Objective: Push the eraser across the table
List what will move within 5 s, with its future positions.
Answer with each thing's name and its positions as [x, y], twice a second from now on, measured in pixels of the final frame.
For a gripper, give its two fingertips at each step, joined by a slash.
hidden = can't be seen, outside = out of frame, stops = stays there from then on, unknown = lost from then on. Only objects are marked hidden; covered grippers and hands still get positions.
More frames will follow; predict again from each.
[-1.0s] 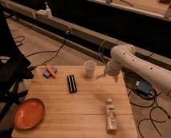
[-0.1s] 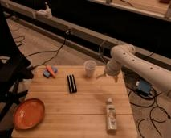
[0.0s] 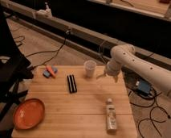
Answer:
black and white striped eraser: [72, 84] [72, 84] [72, 84] [72, 84] [72, 84] [72, 84] [72, 84] [72, 84] [71, 84] [64, 83] [59, 82]
robot's right gripper: [97, 78]/[114, 81] [97, 78]/[114, 81] [101, 79]/[109, 81] [101, 78]/[102, 78] [90, 79]/[91, 79] [82, 82]/[83, 82] [80, 82]/[81, 82] [78, 83]/[79, 83] [75, 85]/[76, 85] [68, 85]/[68, 85] [61, 84]/[61, 84]

